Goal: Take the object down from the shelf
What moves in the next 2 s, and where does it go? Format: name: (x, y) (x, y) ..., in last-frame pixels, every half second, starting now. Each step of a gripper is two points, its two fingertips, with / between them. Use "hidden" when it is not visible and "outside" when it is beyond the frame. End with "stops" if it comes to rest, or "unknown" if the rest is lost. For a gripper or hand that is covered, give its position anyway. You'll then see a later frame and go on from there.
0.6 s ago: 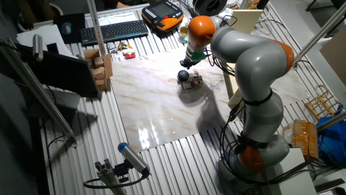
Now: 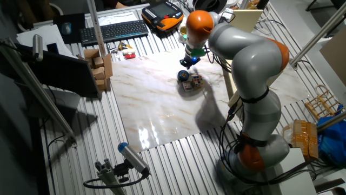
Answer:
gripper: (187, 68)/(187, 68) (192, 67)/(192, 67) (195, 65)/(195, 65) (197, 65)/(197, 65) (198, 65)/(198, 65)

